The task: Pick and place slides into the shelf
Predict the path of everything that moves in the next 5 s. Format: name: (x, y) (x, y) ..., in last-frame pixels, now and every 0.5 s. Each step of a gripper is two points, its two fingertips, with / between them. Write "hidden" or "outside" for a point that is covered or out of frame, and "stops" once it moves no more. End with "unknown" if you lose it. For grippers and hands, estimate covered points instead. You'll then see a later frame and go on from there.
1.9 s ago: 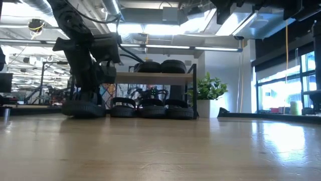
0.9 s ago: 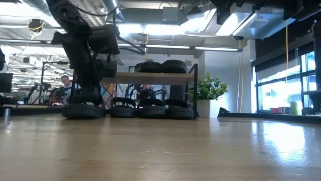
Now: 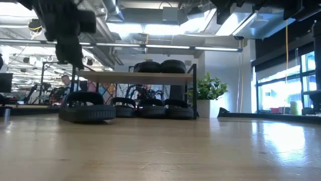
black slide sandal: (87, 108) (87, 108) (87, 108) (87, 108) (87, 108) (87, 108) (85, 108) (85, 107) (89, 107) (93, 107) (94, 107)
robot's left gripper: (83, 71)/(82, 62) (104, 15)/outside (132, 71)/(136, 50) (114, 118)/(122, 107) (98, 129)/(107, 120) (96, 130)/(107, 122) (87, 130)/(101, 122) (80, 129)/(94, 123) (67, 120)/(79, 119) (80, 114)/(91, 115) (92, 111)/(102, 113)
robot's right gripper: outside outside outside outside outside outside outside outside outside/(195, 2) stops

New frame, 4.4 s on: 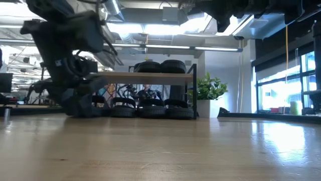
robot's left gripper: (78, 115)/(89, 116) (88, 111)/(98, 113) (96, 111)/(105, 113) (96, 112)/(105, 112) (106, 48)/(111, 37) (96, 18)/(97, 7) (82, 25)/(82, 14) (80, 31)/(79, 21) (86, 49)/(85, 39) stops
robot's right gripper: outside/(195, 3) outside/(195, 4) outside/(195, 5) outside/(195, 4) outside (210, 4)/(209, 12) (230, 4)/(228, 13) (248, 11)/(244, 19) (253, 17)/(248, 25) (249, 45)/(246, 53) (250, 53)/(247, 61)

